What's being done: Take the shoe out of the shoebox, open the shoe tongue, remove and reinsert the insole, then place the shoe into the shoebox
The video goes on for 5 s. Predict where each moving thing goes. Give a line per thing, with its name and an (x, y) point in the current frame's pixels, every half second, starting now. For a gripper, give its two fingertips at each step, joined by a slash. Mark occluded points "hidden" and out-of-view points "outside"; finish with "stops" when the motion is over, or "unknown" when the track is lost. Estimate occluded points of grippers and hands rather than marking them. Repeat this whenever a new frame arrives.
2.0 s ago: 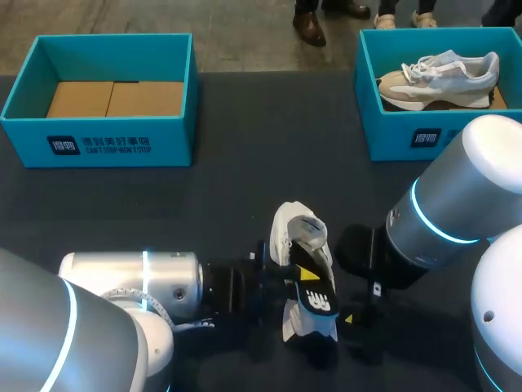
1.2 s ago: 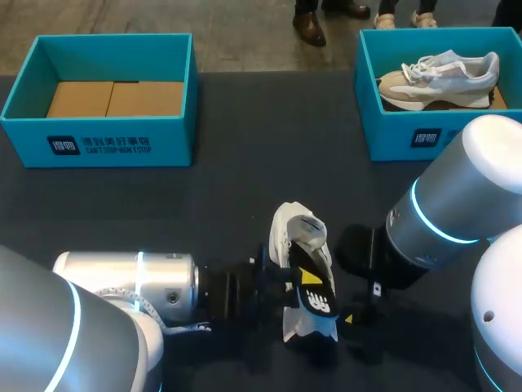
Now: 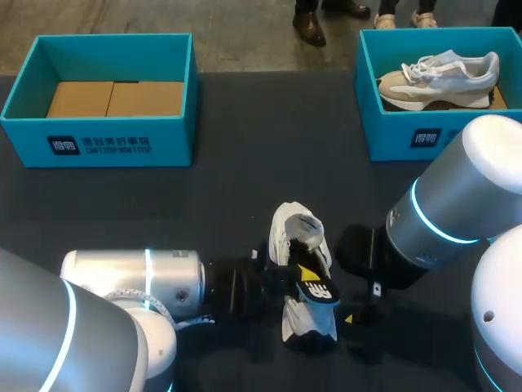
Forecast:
robot's left gripper: (317, 280)/(317, 282) (320, 274)/(319, 288) (319, 281)/(318, 291) (316, 286)/(315, 289) (312, 279)/(312, 281) (319, 273)/(317, 288) (316, 283)/(314, 293) (313, 287)/(313, 289) (314, 283)/(314, 287) (316, 287)/(315, 292) (312, 287)/(311, 289)

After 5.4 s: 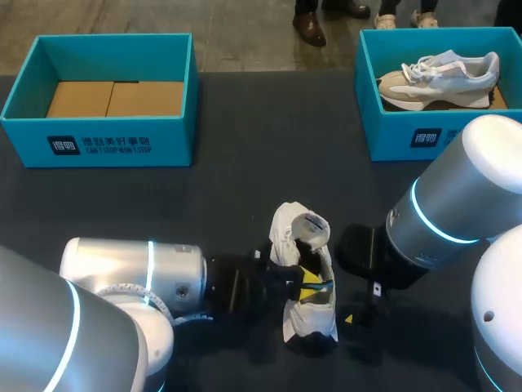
robot's left gripper: (318, 283)/(317, 286) (313, 280)/(309, 299) (302, 278)/(297, 295) (286, 267)/(279, 282) (287, 269)/(274, 283) (292, 272)/(282, 279) (290, 274)/(289, 275) (284, 266)/(279, 267) (280, 266)/(279, 266) (294, 274)/(294, 274) (297, 277)/(297, 277)
robot's right gripper: (352, 320)/(356, 277) (352, 320)/(356, 277) (352, 320)/(356, 277) (352, 320)/(356, 277) (379, 319)/(376, 274) (421, 312)/(414, 267) (432, 309)/(424, 263) (452, 305)/(442, 261) (466, 303)/(455, 258) stops

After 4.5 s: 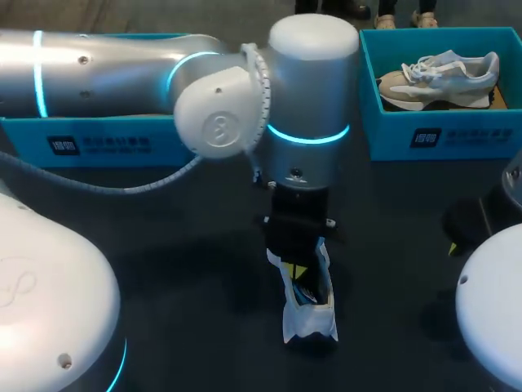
robot's left gripper: (294, 274)/(294, 274) (297, 277)/(297, 277) (296, 291)/(295, 291) (298, 295)/(297, 295) (295, 302)/(295, 302) (305, 312)/(304, 312) (304, 297)/(303, 297) (301, 312)/(301, 312) (305, 316)/(305, 316) (306, 304)/(306, 304) (296, 310)/(296, 310)

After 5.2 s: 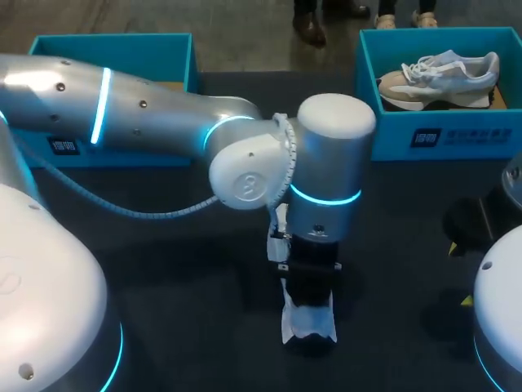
robot's left gripper: (301, 312)/(300, 312) (308, 303)/(308, 302) (307, 307)/(307, 307) (312, 291)/(311, 291) (307, 309)/(307, 309) (312, 306)/(311, 306) (314, 290)/(314, 290) (306, 273)/(306, 273) (311, 271)/(302, 271) (325, 269)/(288, 272) (325, 260)/(279, 264)

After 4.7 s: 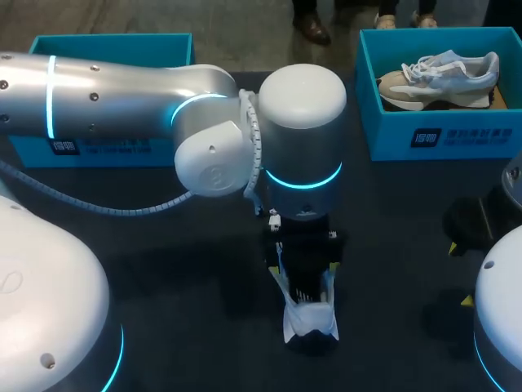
robot's left gripper: (326, 266)/(280, 270) (323, 255)/(277, 259) (323, 239)/(278, 245) (321, 219)/(275, 227) (312, 211)/(272, 219) (299, 205)/(278, 210) (307, 217)/(292, 220) (308, 242)/(296, 244) (306, 250)/(295, 252) (312, 253)/(300, 255) (300, 234)/(281, 242)

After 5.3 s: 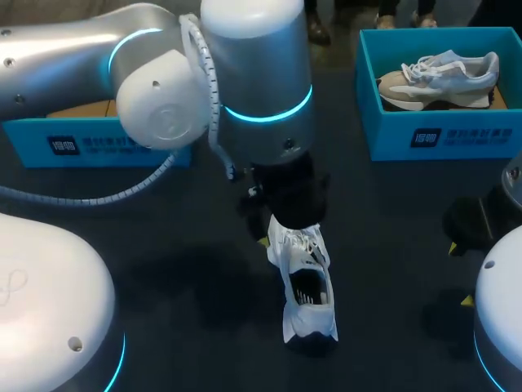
white sneaker: (303, 275) (303, 275) (303, 275) (303, 275) (303, 275) (303, 275) (303, 275) (304, 276) (304, 277) (299, 265) (291, 244)
robot's left gripper: (309, 222)/(270, 241) (306, 232)/(266, 261) (293, 236)/(272, 277) (297, 252)/(303, 296) (303, 282)/(313, 328) (306, 289)/(316, 332) (310, 304)/(320, 346) (311, 316)/(319, 360) (312, 331)/(315, 351) (315, 337)/(316, 345) (307, 316)/(308, 323)

